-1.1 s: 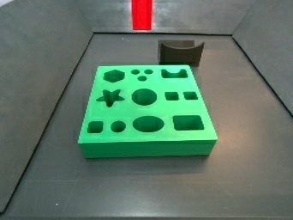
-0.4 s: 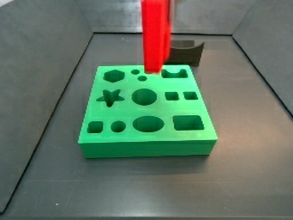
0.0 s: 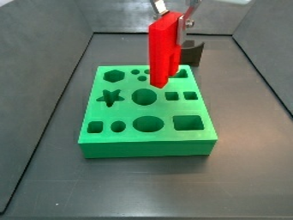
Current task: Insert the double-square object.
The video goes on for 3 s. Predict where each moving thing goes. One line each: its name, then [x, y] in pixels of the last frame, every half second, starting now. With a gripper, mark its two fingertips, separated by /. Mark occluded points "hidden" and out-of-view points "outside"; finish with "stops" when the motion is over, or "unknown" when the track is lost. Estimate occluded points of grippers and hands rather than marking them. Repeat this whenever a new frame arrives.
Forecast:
red double-square peg: [165, 48] [170, 50] [176, 52] [183, 58] [187, 68] [184, 72] [185, 73]
gripper: [181, 41]/[161, 36] [187, 46]/[172, 39] [190, 51]/[181, 42] [197, 61]/[192, 51] [197, 70]/[194, 60] [197, 74]/[192, 63] [200, 75]/[195, 65]

